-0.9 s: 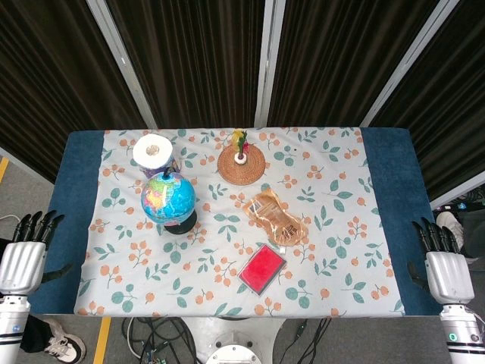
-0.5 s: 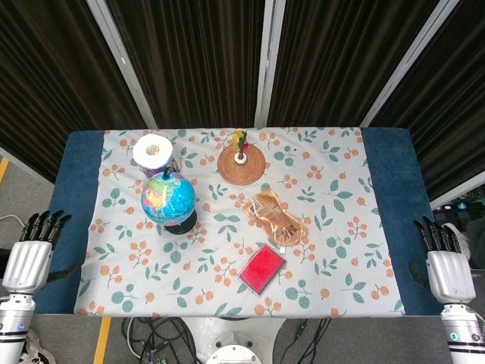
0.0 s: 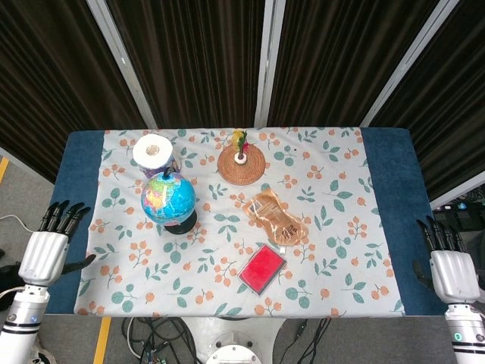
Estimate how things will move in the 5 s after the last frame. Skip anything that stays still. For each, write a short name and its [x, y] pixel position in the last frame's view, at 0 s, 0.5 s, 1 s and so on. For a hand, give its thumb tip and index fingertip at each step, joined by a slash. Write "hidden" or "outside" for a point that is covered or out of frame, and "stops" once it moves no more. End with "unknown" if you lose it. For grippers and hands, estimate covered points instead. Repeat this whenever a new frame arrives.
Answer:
left robot hand: [95, 256]/[90, 208] [139, 233]/[125, 177] [167, 228]/[154, 170] [177, 221]/[169, 165] [173, 218]/[163, 165] [158, 217]/[143, 163] [138, 212]/[116, 157] [169, 219]/[154, 162] [181, 213]/[167, 158] [172, 212]/[155, 158] [147, 212]/[125, 160]

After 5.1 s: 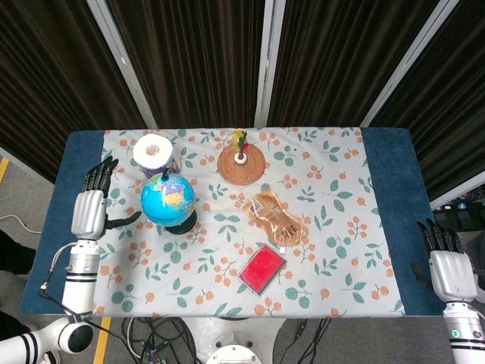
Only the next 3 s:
left robot hand: [141, 212]/[118, 160] [137, 212]/[109, 158] [173, 217]/[155, 162] [172, 213]/[154, 161] [144, 216]/[121, 164] [111, 227]/[85, 177] [89, 270]/[83, 218]
right robot hand: [414, 263]/[418, 222] [413, 262]/[417, 222] [416, 262]/[420, 223] [415, 262]/[420, 223] [413, 263]/[417, 223] [410, 264]/[414, 224] [405, 266]/[407, 226]

